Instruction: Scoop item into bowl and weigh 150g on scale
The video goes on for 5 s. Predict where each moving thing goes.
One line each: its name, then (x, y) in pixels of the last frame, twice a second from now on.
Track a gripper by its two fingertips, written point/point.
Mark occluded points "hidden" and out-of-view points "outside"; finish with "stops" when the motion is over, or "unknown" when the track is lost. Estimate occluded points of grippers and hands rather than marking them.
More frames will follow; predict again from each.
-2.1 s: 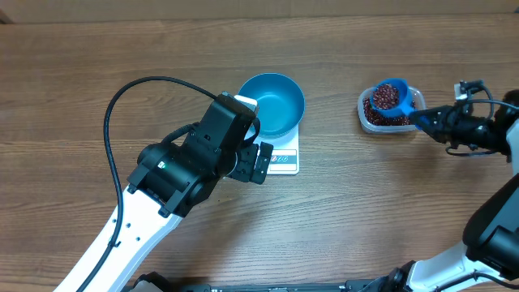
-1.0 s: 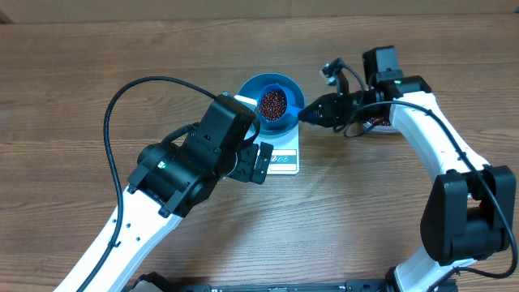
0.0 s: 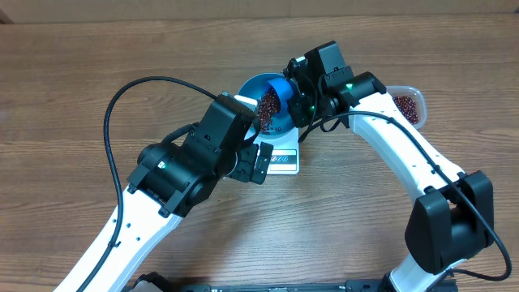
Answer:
blue measuring scoop: (281, 93) (281, 88) (274, 90) (273, 88) (273, 87) (266, 84) (271, 83) (289, 75) (318, 67) (387, 60) (404, 87)
robot's right gripper: (294, 110)/(294, 110) (297, 103)/(297, 103) (289, 110)/(289, 110) (293, 108)/(293, 108) (292, 107)/(292, 107) (286, 109)/(286, 109) (292, 106)/(292, 106) (305, 95)/(305, 95) (336, 87)/(336, 87) (395, 81)/(395, 81) (410, 91)/(410, 91)

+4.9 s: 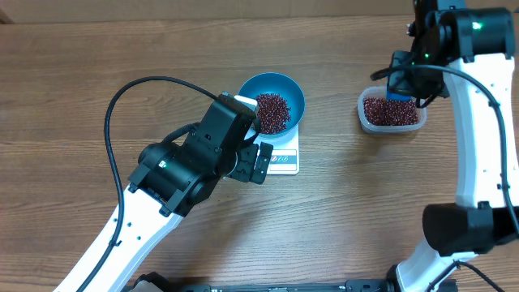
blue measuring scoop: (401, 86) (415, 92) (421, 98) (420, 102) (413, 104) (403, 108) (396, 110) (389, 111) (382, 112) stops
robot's right gripper: (405, 91)/(405, 91) (420, 94)/(420, 94) (414, 100)/(414, 100) (416, 100)/(416, 100) (408, 105)/(408, 105) (396, 108)/(396, 108) (391, 109)/(391, 109) (377, 119)/(377, 119) (367, 120)/(367, 120) (369, 117)/(369, 117) (377, 111)/(377, 111)

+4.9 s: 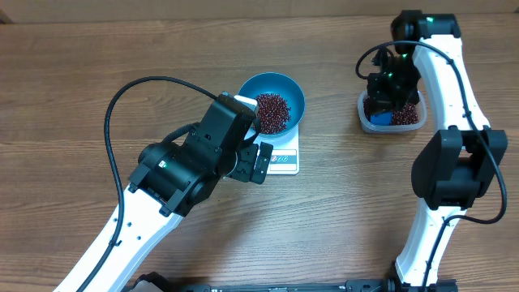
blue measuring scoop: (381, 111) (384, 109) (386, 108) (385, 108) (386, 108) (391, 109) (392, 109) (394, 102) (327, 92) (289, 92) (288, 92)
robot's right gripper: (375, 112)/(375, 112) (384, 106)/(384, 106) (389, 107)/(389, 107) (389, 108)/(389, 108) (399, 110)/(399, 110) (410, 113)/(410, 113) (414, 117)/(414, 117) (420, 112)/(420, 112) (351, 87)/(351, 87) (308, 95)/(308, 95) (306, 96)/(306, 96)

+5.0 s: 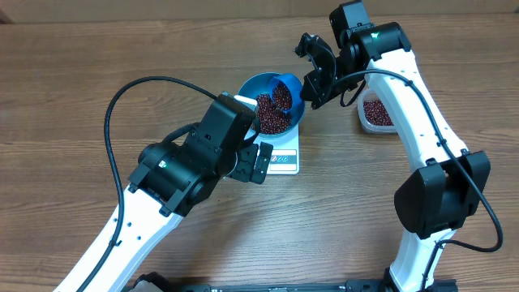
robot's right gripper: (306, 96)/(306, 96) (305, 94)/(305, 94) (301, 94)/(302, 94) (296, 97)/(296, 97) (295, 97)/(295, 97) (296, 97)/(296, 97) (299, 97)/(299, 97) (299, 97)/(299, 97) (298, 97)/(298, 97) (298, 97)/(298, 97) (294, 98)/(294, 98)

